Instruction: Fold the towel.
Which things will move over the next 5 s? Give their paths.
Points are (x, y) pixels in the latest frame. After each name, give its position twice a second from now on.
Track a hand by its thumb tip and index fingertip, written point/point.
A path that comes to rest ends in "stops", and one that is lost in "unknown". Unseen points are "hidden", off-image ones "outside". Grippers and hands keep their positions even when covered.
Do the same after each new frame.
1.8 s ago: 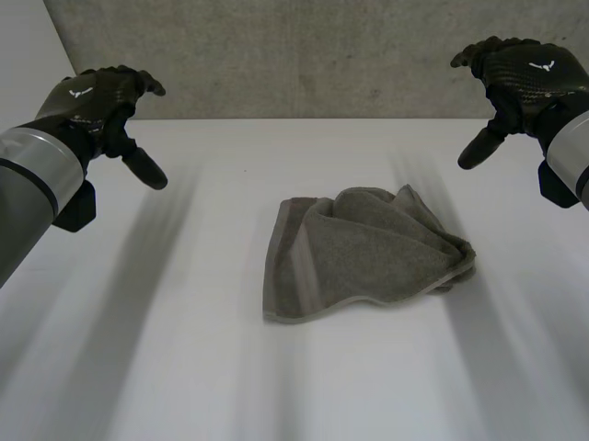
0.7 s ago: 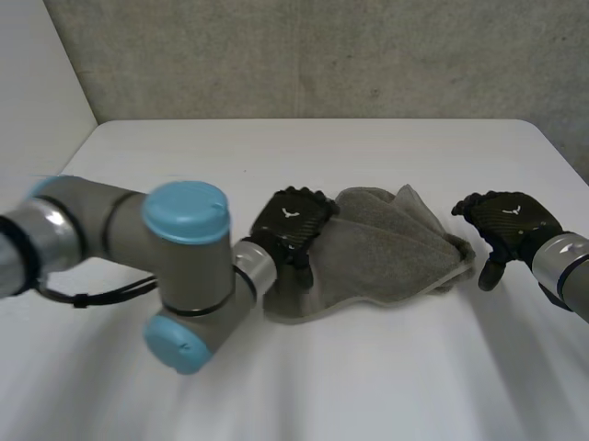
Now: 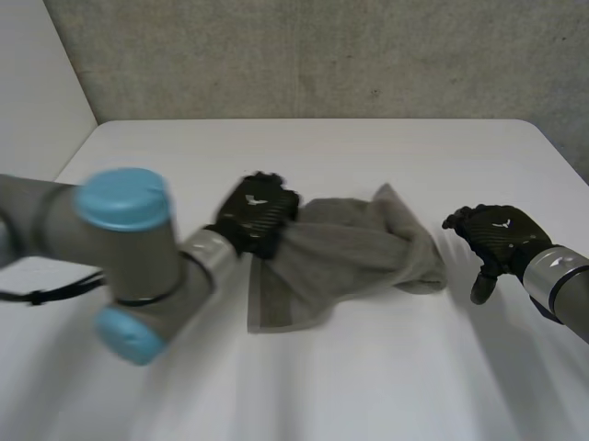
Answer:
gray towel: (337, 258) (275, 266) (263, 267) (264, 267) (279, 260) (280, 200) (265, 275) (262, 303) (262, 303) (262, 303) (267, 292)
left hand: (277, 249)/(291, 225) (197, 296)/(228, 233) (205, 339)/(226, 264) (214, 352)/(225, 280) (203, 330)/(214, 299) (171, 195)/(175, 159) (173, 275)/(184, 246) (180, 314)/(195, 286) (179, 315)/(194, 288) (176, 313)/(190, 286) (167, 304)/(179, 277)
right hand: (476, 300)/(444, 226) (400, 265)/(355, 194) (336, 263)/(290, 211) (310, 254)/(285, 227) (369, 245)/(356, 226) (381, 148)/(368, 127) (434, 279)/(386, 205) (374, 309)/(304, 259) (339, 302)/(301, 279) (335, 291)/(317, 278) (408, 257)/(393, 242)

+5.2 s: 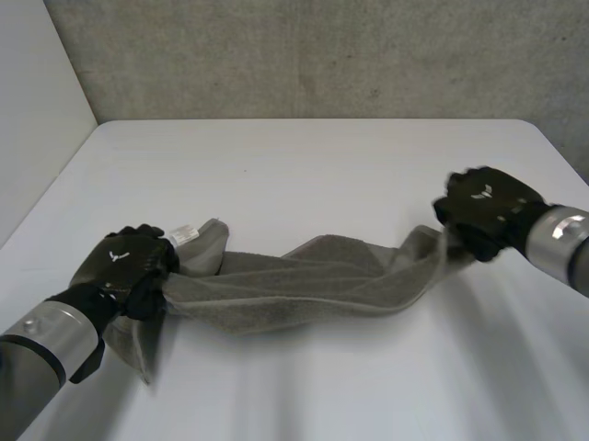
gray towel: (269, 284) (300, 137) (302, 135) (285, 229) (272, 263) (258, 241) (273, 234) (276, 130) (284, 132) (297, 222) (303, 250)
left hand: (162, 300)/(173, 272) (159, 116)/(166, 91) (160, 113)/(168, 78) (165, 231)/(178, 176) (135, 261)/(144, 223) (100, 225)/(107, 196) (69, 204)/(78, 178) outside outside (120, 226)/(129, 207) (154, 230)/(164, 209)
right hand: (455, 238)/(441, 221) outside outside (417, 267)/(402, 255) (419, 268)/(404, 255) (462, 217)/(448, 205) (496, 170)/(482, 158) outside outside (511, 190)/(496, 173) (468, 208)/(450, 188)

